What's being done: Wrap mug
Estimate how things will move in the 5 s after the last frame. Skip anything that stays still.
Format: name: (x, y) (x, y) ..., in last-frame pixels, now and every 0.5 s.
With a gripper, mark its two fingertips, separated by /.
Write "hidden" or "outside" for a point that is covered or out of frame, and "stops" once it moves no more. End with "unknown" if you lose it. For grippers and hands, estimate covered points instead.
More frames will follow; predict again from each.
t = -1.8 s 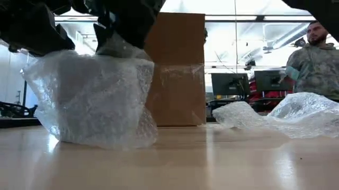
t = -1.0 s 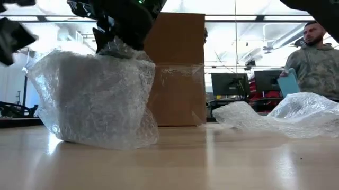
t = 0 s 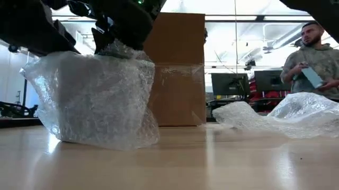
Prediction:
bubble-wrapped mug: (97, 98) (100, 98) (100, 98) (100, 98) (102, 98) (103, 98) (103, 98) (104, 99) (106, 99) (109, 98) (112, 98)
left gripper: (74, 65)/(83, 56) (72, 65)/(81, 56) (65, 59)/(77, 48) (32, 42)/(49, 24) (46, 65)/(58, 53) (71, 66)/(80, 55) (53, 63)/(64, 47) (12, 54)/(28, 27) (53, 50)/(61, 40) (69, 59)/(77, 52) (70, 64)/(79, 52)
right gripper: (105, 68)/(94, 58) (99, 52)/(91, 47) (105, 68)/(96, 59) (106, 68)/(96, 59) (107, 63)/(98, 57) (100, 60)/(93, 56) (92, 65)/(83, 59) (99, 67)/(90, 60) stops

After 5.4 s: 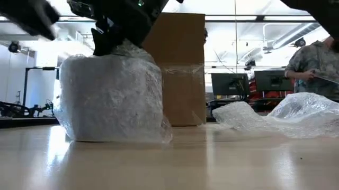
left gripper: (53, 40)/(59, 19) (60, 78)/(65, 72) (73, 68)/(82, 58) (77, 72)/(86, 59) (79, 75)/(89, 59) (79, 75)/(90, 59) (76, 52)/(104, 37) (82, 70)/(99, 56) stops
right gripper: (102, 69)/(92, 61) (102, 69)/(92, 61) (102, 69)/(93, 61) (144, 66)/(137, 61) (155, 67)/(149, 61) (122, 73)/(112, 64) (118, 69)/(110, 61) (115, 54)/(109, 48) (115, 75)/(106, 67) (120, 77)/(111, 69) (124, 77)/(114, 69)

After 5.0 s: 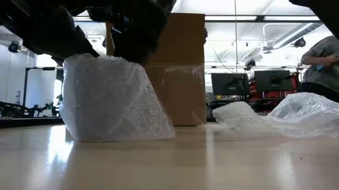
left gripper: (84, 71)/(101, 58) (88, 73)/(103, 58) (87, 76)/(104, 60) (87, 76)/(104, 60) (88, 76)/(105, 60) (88, 75)/(106, 58) (79, 63)/(97, 50) (69, 51)/(88, 41) (62, 43)/(82, 36) (65, 47)/(82, 45) (65, 47)/(83, 44)
right gripper: (124, 77)/(114, 69) (124, 79)/(114, 71) (131, 59)/(127, 54) (139, 35)/(135, 27) (125, 78)/(121, 59) (115, 106)/(111, 84) outside outside outside (147, 57)/(145, 46) (155, 84)/(150, 70)

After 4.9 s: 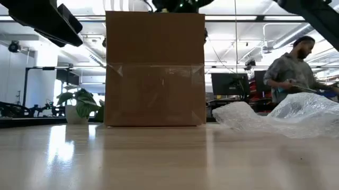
clear bubble wrap sheet: (286, 117) (286, 117) (286, 117) (286, 117) (268, 120) (224, 127) (179, 134) (162, 138) (154, 135) (153, 123) (160, 107)
left gripper: (65, 47)/(83, 44) (65, 47)/(83, 44) (65, 46)/(83, 43) (69, 46)/(88, 40) (75, 48)/(97, 40) (78, 55)/(106, 51) (81, 62)/(116, 61) (92, 104)/(113, 104) (71, 131)/(82, 129) (53, 132)/(63, 130) (53, 134)/(62, 132)
right gripper: (155, 84)/(151, 71) (155, 81)/(148, 67) (176, 37)/(172, 30) outside outside outside (149, 76)/(153, 36) (182, 98)/(179, 80) (192, 118)/(186, 115) (223, 121)/(216, 118) (287, 120)/(279, 116)

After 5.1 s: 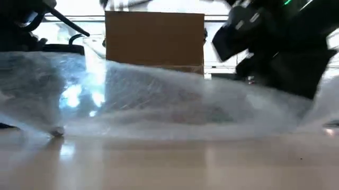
clear bubble wrap sheet: (162, 103) (183, 120) (183, 123) (168, 111) (165, 111) (169, 122) (169, 141) (169, 145) stops
left gripper: (53, 135)/(61, 133) (34, 123)/(42, 121) (95, 91)/(103, 88) (48, 121)/(56, 119) (44, 114)/(51, 112) (66, 94)/(73, 91) (76, 118)/(89, 117) (84, 122)/(94, 121) (95, 120)/(105, 117) stops
right gripper: (300, 119)/(291, 116) (311, 37)/(306, 33) (225, 110)/(217, 108) (276, 114)/(268, 111) (297, 96)/(287, 95) (291, 80)/(278, 81) (262, 109)/(254, 106) (272, 53)/(266, 52) (317, 49)/(313, 47) outside outside

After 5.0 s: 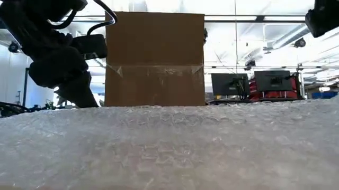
clear bubble wrap sheet: (169, 146) (169, 150) (169, 151) (169, 151) (169, 152) (169, 153) (169, 154) (169, 154) (171, 154) (176, 152) (181, 149)
yellow patterned mug: hidden (337, 58) (214, 50) (148, 70) (141, 84) (139, 87) stops
left gripper: (95, 120)/(105, 117) (95, 120)/(105, 117) (76, 83)/(83, 80) (38, 82)/(43, 78) (32, 89)/(39, 85) (36, 84)/(43, 81) (39, 80)/(46, 76) (46, 73)/(53, 69) (55, 71)/(62, 66) (56, 74)/(63, 70) (57, 78)/(64, 74)
right gripper: outside outside (179, 16)/(186, 8) (155, 44)/(158, 33) (142, 60)/(141, 47) (170, 33)/(166, 25) (249, 18)/(246, 14) outside outside outside outside

